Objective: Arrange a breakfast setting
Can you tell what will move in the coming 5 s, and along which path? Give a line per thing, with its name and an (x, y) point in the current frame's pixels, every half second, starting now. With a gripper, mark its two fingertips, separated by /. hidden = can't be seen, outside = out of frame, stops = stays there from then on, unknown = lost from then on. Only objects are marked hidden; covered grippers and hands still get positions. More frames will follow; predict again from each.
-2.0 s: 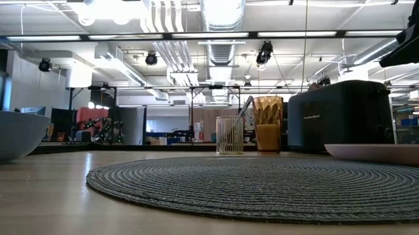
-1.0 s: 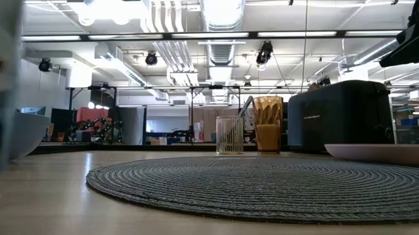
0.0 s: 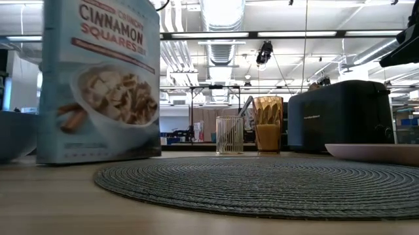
light blue cereal box: (100, 73) (111, 81) (121, 86) (118, 87) (114, 89) stops
robot's left gripper: (122, 37)/(122, 37) (136, 56)/(136, 56) (132, 60)/(132, 60) (130, 52)/(130, 52) (126, 54)/(126, 54) (129, 36)/(132, 35) (104, 11)/(110, 7) (89, 22)/(100, 15) (74, 41)/(93, 35) (61, 73)/(83, 73) (71, 84)/(91, 84)

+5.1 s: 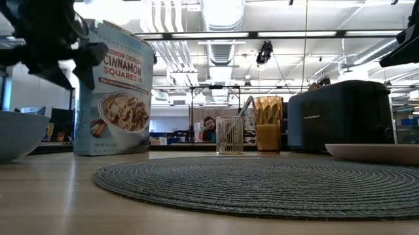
light blue cereal box: (113, 89) (117, 90) (120, 90) (119, 91) (106, 93) (83, 94) (88, 93) stops
robot's left gripper: (72, 89)/(92, 88) (79, 96)/(100, 95) (94, 95)/(113, 95) (101, 98)/(112, 97) (93, 99)/(101, 99) (71, 98)/(80, 99) (74, 96)/(87, 97) (58, 103)/(84, 105) (55, 78)/(79, 80) (11, 92)/(32, 99) (20, 126)/(34, 138)

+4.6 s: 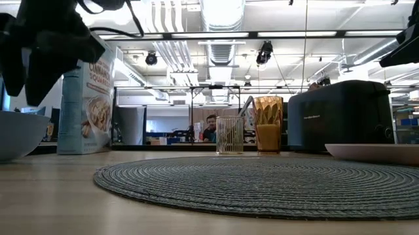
blue bowl: (3, 135) (5, 135) (19, 132) (81, 112) (178, 96) (191, 95) (192, 109) (197, 124) (197, 129) (198, 130) (199, 132)
robot's left gripper: (10, 97)/(29, 106) (19, 130)/(31, 142) (17, 134)/(20, 139) (93, 104)/(93, 104) (174, 90)/(174, 90) (183, 85)/(183, 85) (176, 102)/(176, 102) (183, 107)/(180, 105) (211, 60)/(207, 51) (260, 74)/(258, 72) (285, 119)/(285, 119)

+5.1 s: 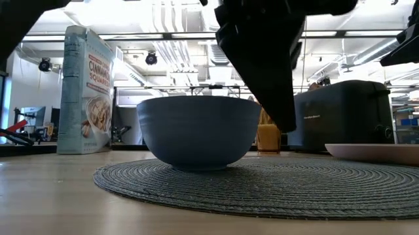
blue bowl: (199, 132) (181, 129) (176, 130) (168, 134) (150, 134) stops
round grey woven placemat: (272, 186) (272, 186) (266, 185) (236, 180) (196, 172) stops
robot's left gripper: (288, 128)/(288, 128) (284, 177)/(284, 177) (281, 183)/(281, 183) (222, 183)/(222, 183) (167, 178)/(167, 178) (173, 159)/(173, 159) (237, 121)/(237, 121) (324, 103)/(325, 104) (362, 102)/(362, 105) (367, 124)/(368, 129) (363, 99)/(364, 102)

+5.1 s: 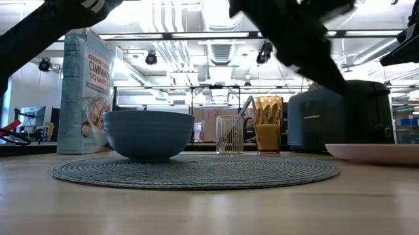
pink plate: (389, 154) (389, 154) (389, 154) (389, 154) (389, 154) (389, 154) (389, 154) (389, 154) (393, 153) (321, 123) (290, 126)
robot's left gripper: (345, 89)/(345, 90) (251, 45)/(248, 41) outside outside outside outside outside outside outside outside outside
robot's right gripper: (396, 59)/(385, 63) (397, 61)/(383, 61) (378, 32)/(369, 36) (364, 1)/(359, 14) outside/(346, 16) (363, 70)/(372, 82) (416, 131)/outside outside outside/(418, 163) (360, 120)/(360, 120) (326, 144)/(326, 144)

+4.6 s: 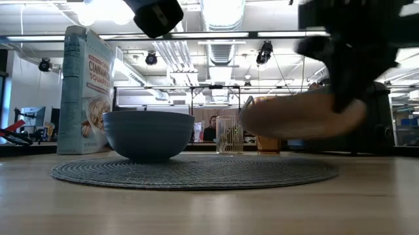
pink plate: (303, 116) (287, 128) (271, 140) (257, 149) stops
robot's right gripper: (339, 111)/(338, 111) (323, 153)/(322, 153) (309, 154)/(308, 154) (305, 153)/(304, 153) (304, 155)/(293, 149) (306, 133)/(296, 129) (277, 92)/(275, 89) (256, 100)/(255, 95) (241, 102)/(238, 99) (238, 116)/(236, 113) (235, 119)/(233, 116)

